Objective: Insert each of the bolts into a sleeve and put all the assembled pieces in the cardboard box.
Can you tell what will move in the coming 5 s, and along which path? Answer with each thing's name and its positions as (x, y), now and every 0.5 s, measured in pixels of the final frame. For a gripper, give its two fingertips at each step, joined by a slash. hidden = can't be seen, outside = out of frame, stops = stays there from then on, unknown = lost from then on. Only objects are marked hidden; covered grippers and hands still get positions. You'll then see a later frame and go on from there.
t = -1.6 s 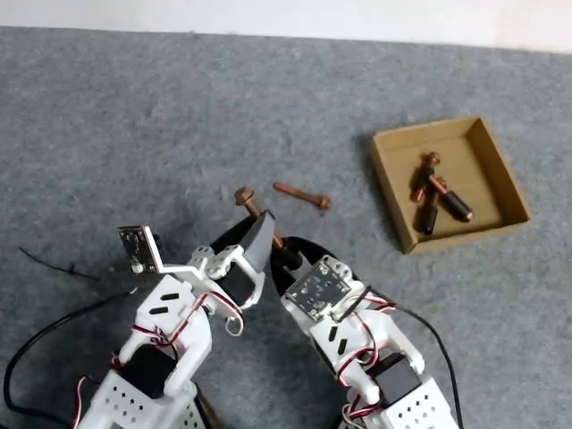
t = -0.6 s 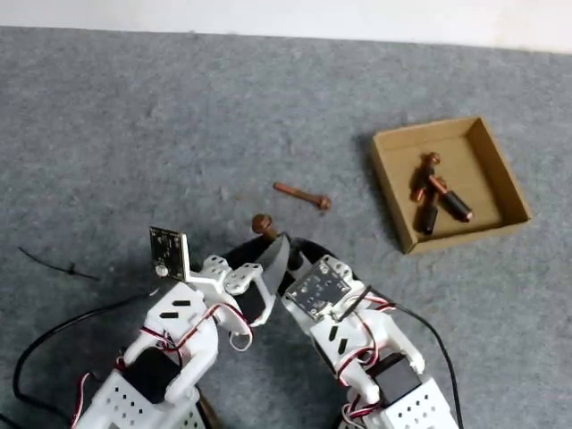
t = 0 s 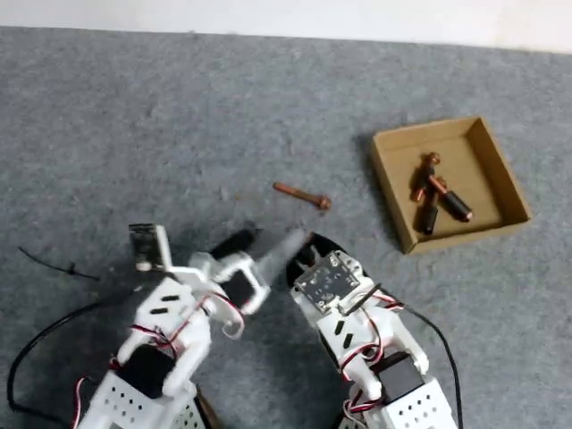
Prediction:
copper bolt: (312, 256) (326, 249) (345, 238) (375, 219) (389, 211) (411, 192) hidden hidden hidden hidden (422, 214)
black sleeve: (307, 248) (322, 241) (343, 231) (373, 213) (389, 204) (409, 189) hidden hidden hidden hidden (422, 213)
left gripper: (256, 230)/(304, 231) (240, 216)/(284, 209) (227, 206)/(269, 192) (227, 206)/(269, 192) (227, 206)/(269, 192) (227, 206)/(269, 192) (227, 206)/(269, 192) (227, 206)/(269, 192) (224, 205)/(266, 190) (176, 190)/(213, 168) (176, 190)/(213, 168)
right gripper: (294, 243)/(312, 234) (309, 235)/(328, 227) (329, 225)/(350, 217) (361, 204)/(383, 199) (377, 193)/(400, 191) (396, 185)/(417, 184) (415, 193)/(433, 198) (419, 199)/(437, 204) (411, 197)/(442, 208) (407, 187)/(442, 196) (341, 202)/(375, 202)

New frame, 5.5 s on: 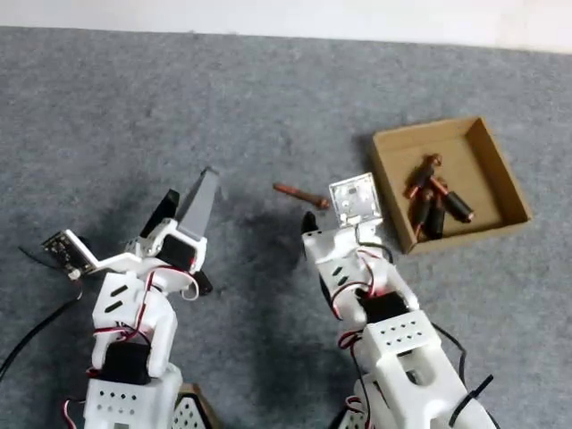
black sleeve: (198, 279) (198, 279) (198, 279) hidden hidden hidden hidden hidden hidden (269, 178) (306, 182)
left gripper: (174, 190)/(211, 167) (101, 193)/(132, 160) (0, 266)/(3, 235) (0, 286)/(3, 259) (0, 307)/(3, 283) (0, 307)/(3, 283) (0, 307)/(3, 283) (0, 307)/(3, 283) (0, 307)/(3, 283) (0, 307)/(3, 283) (61, 275)/(72, 267)
right gripper: (309, 213)/(344, 204) (309, 213)/(344, 204) (309, 213)/(344, 204) (241, 248)/(271, 231) (173, 283)/(198, 258) (181, 282)/(206, 260) (186, 286)/(210, 270) (189, 281)/(206, 272) (221, 237)/(240, 231) (252, 194)/(273, 190) (295, 187)/(316, 185)

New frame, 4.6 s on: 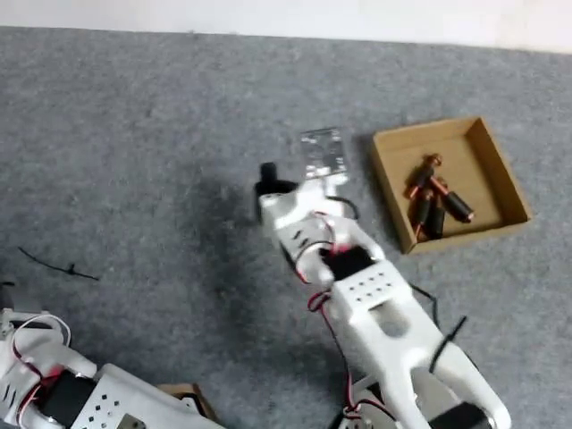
black sleeve: (269, 178) (315, 183) (361, 188) (408, 193) stops
left gripper: (0, 307)/(3, 283) (77, 268)/(89, 263) (154, 229)/(176, 242) (231, 189)/(263, 222) (260, 186)/(282, 216) (289, 182)/(301, 210) (303, 182)/(309, 206) (305, 184)/(308, 205) (305, 188)/(306, 202) (304, 190)/(305, 198) (292, 179)/(295, 186)
right gripper: (258, 185)/(280, 181) (304, 187)/(326, 186) (349, 189)/(372, 191) (395, 191)/(417, 196) stops

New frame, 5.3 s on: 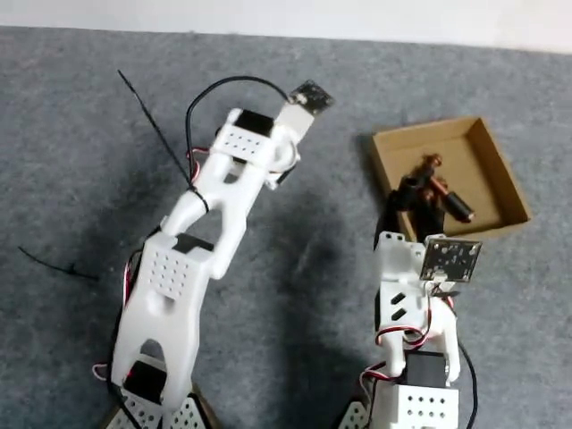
copper bolt: hidden hidden hidden (278, 171) (302, 178) (297, 169) (302, 182) (289, 175) (292, 178) stops
black sleeve: (406, 194) (396, 191) (380, 189) (352, 196) (327, 207) (325, 207) (325, 207) (317, 212) stops
left gripper: (277, 165)/(281, 173) (278, 161)/(285, 167) (271, 153)/(281, 158) (270, 147)/(283, 150) (290, 158)/(304, 159) (279, 150)/(295, 152) (285, 165)/(302, 168) (273, 160)/(287, 162) (275, 161)/(290, 163) stops
right gripper: (394, 191)/(416, 195) (383, 188)/(406, 192) (367, 188)/(391, 189) (340, 198)/(363, 194) (315, 209)/(337, 202) (314, 210)/(335, 202) (314, 210)/(335, 202) (307, 216)/(327, 207) stops

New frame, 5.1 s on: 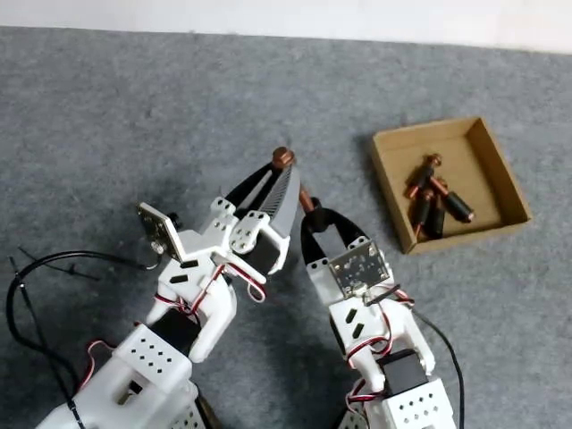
copper bolt: (295, 181) (295, 181) (295, 181) (295, 181) (295, 181) (291, 181) (287, 182) (283, 182) (289, 187) (297, 211) (303, 217)
black sleeve: (316, 214) (316, 214) (316, 214) (316, 214) (316, 214) (314, 216) (312, 218) (310, 219) (304, 221) stops
left gripper: (279, 162)/(294, 164) (279, 162)/(294, 164) (279, 162)/(294, 164) (279, 162)/(294, 164) (279, 162)/(294, 164) (276, 162)/(290, 164) (271, 163)/(286, 164) (268, 164)/(282, 164) (275, 169)/(290, 171) (283, 195)/(298, 196) (277, 199)/(303, 202)
right gripper: (305, 217)/(325, 208) (305, 217)/(325, 208) (305, 217)/(325, 208) (305, 217)/(325, 208) (305, 217)/(325, 208) (303, 219)/(323, 210) (300, 221)/(321, 211) (298, 223)/(319, 213) stops

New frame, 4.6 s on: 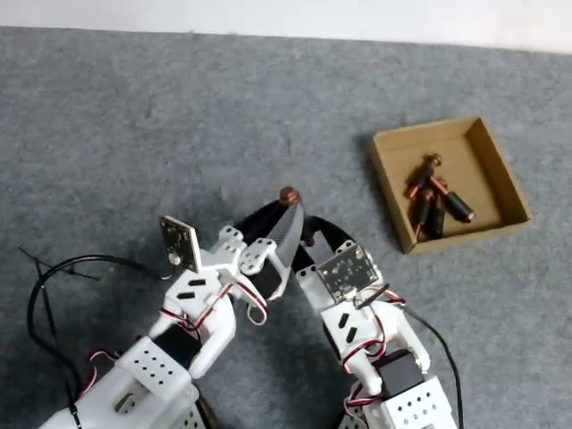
copper bolt: (299, 217) (304, 217) (312, 221) (315, 223) (316, 223) (338, 211) (376, 204) (414, 190) (431, 172) hidden (456, 182)
black sleeve: (302, 223) (306, 221) (313, 220) (314, 220) (314, 220) (336, 209) (375, 202) (414, 187) (430, 167) hidden (464, 173)
left gripper: (285, 201)/(299, 202) (275, 199)/(304, 203) (282, 193)/(319, 198) (277, 178)/(320, 189) (254, 195)/(300, 210) (221, 210)/(252, 223) (206, 215)/(222, 222) (206, 212)/(212, 214) (205, 206)/(210, 209) stops
right gripper: (290, 226)/(311, 215) (295, 224)/(315, 215) (301, 221)/(323, 213) (302, 220)/(323, 211) (302, 220)/(323, 211) (324, 209)/(346, 201) (363, 201)/(386, 198) (404, 189)/(426, 191) (432, 179)/(454, 184) (428, 179)/(461, 185) (390, 205)/(427, 207)

